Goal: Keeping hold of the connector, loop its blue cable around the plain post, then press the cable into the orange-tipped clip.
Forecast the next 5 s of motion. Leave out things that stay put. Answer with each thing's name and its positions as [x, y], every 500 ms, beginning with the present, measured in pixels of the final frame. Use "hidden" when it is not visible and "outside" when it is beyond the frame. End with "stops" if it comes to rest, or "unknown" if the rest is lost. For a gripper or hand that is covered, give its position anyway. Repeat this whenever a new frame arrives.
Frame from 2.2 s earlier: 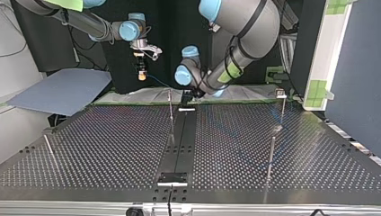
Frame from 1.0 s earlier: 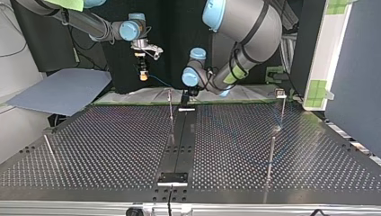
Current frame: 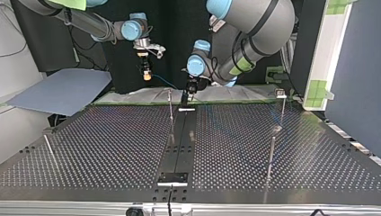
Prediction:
robot's left gripper: [190, 97] [189, 99] [191, 99] [190, 98] [190, 98] [190, 93] stops

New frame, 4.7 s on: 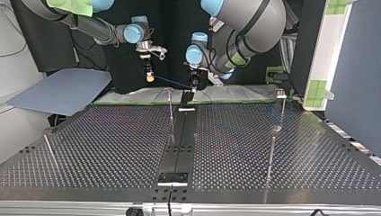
robot's left gripper: [194, 92] [190, 95] [188, 99] [187, 101] [187, 101] [185, 106] [186, 109] [187, 107] [194, 102] [196, 97] [199, 84]
robot's right gripper: [151, 78] [151, 80] [149, 83] [146, 86] [144, 86] [142, 92] [141, 95] [141, 95] [143, 92] [148, 83] [148, 83]

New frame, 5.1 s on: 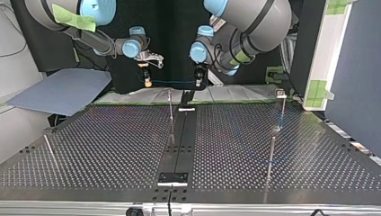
robot's left gripper: [199, 83] [195, 85] [189, 82] [179, 82] [178, 79] [181, 79] [181, 85] [177, 87] [180, 85] stops

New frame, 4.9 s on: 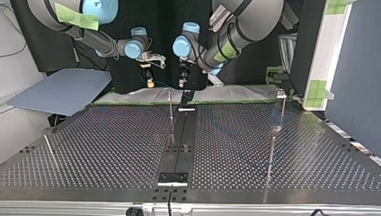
robot's right gripper: [151, 83] [151, 83] [150, 83] [150, 84] [151, 84] [153, 79] [150, 81] [152, 80] [150, 76] [149, 73] [150, 71]

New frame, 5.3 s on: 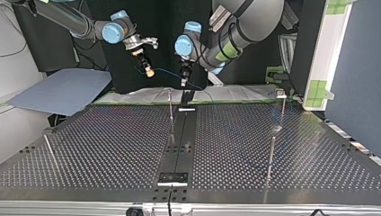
robot's left gripper: [184, 83] [182, 87] [182, 88] [183, 87] [181, 84] [179, 83] [182, 84] [186, 79] [185, 78] [177, 96] [188, 120]
robot's right gripper: [150, 73] [150, 73] [151, 73] [151, 73] [149, 74] [144, 78] [144, 78] [146, 78] [147, 76] [150, 74] [150, 76]

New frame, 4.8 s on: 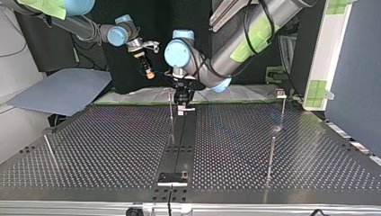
robot's left gripper: [182, 111] [185, 118] [187, 109] [191, 98] [193, 94] [193, 96] [192, 92] [193, 89] [187, 89] [191, 93] [191, 88]

